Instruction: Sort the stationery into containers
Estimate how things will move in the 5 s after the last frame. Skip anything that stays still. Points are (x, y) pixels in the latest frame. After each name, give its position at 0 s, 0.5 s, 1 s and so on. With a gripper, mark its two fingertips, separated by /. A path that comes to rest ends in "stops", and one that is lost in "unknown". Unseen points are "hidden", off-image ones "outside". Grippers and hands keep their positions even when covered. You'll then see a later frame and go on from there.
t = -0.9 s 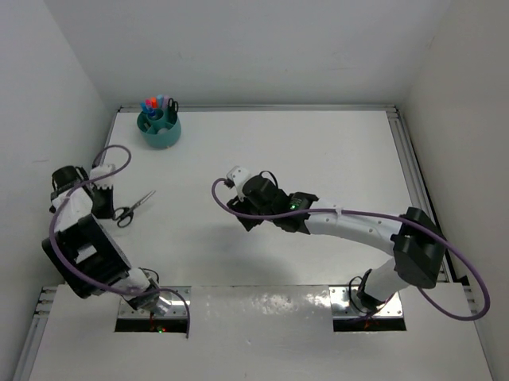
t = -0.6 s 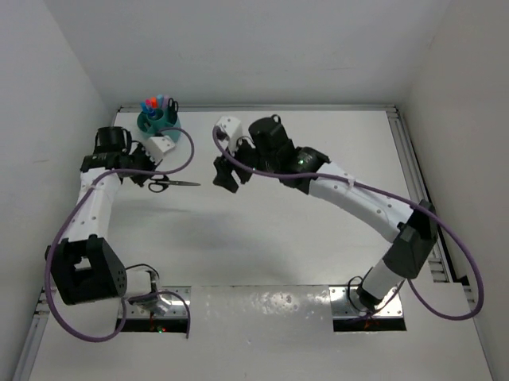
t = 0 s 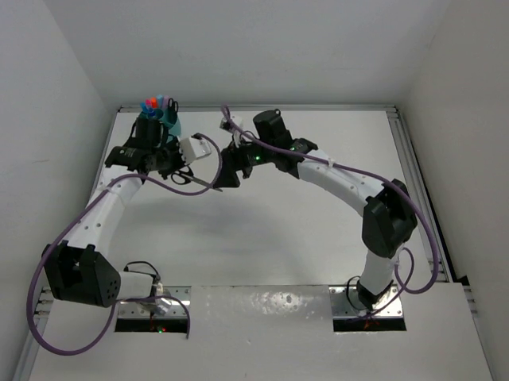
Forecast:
black-handled scissors: (193, 180) (200, 181) (203, 179) (212, 166) (219, 142) (214, 133) (214, 133) (164, 80) hidden hidden hidden
robot's left gripper: (180, 163)/(180, 163) (189, 164)/(189, 164) (191, 161)/(191, 161) (190, 152)/(195, 165) (187, 136)/(196, 146) (198, 130)/(201, 137) (201, 135)/(202, 135) (159, 80)/(160, 80) (169, 104)/(170, 105) stops
robot's right gripper: (213, 184)/(221, 172) (222, 173)/(228, 166) (213, 189)/(217, 185) (215, 190)/(215, 190) (230, 152)/(230, 152) (224, 151)/(224, 151) (223, 154)/(225, 151) (258, 155)/(280, 148) (266, 159)/(291, 154) (272, 167)/(297, 161) (277, 168)/(302, 163)

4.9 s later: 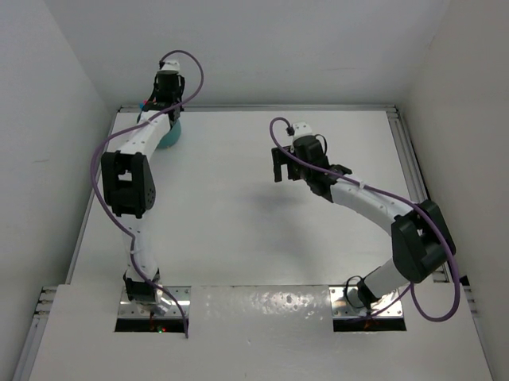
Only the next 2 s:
robot's left gripper: (167, 103)/(168, 103) (169, 107)/(170, 107) (163, 107)/(175, 107) (159, 95)/(178, 95) (64, 76)/(98, 69)
robot's right gripper: (276, 168)/(301, 163) (276, 170)/(302, 163) (277, 172)/(303, 165) (275, 176)/(300, 167) (293, 174)/(320, 168)

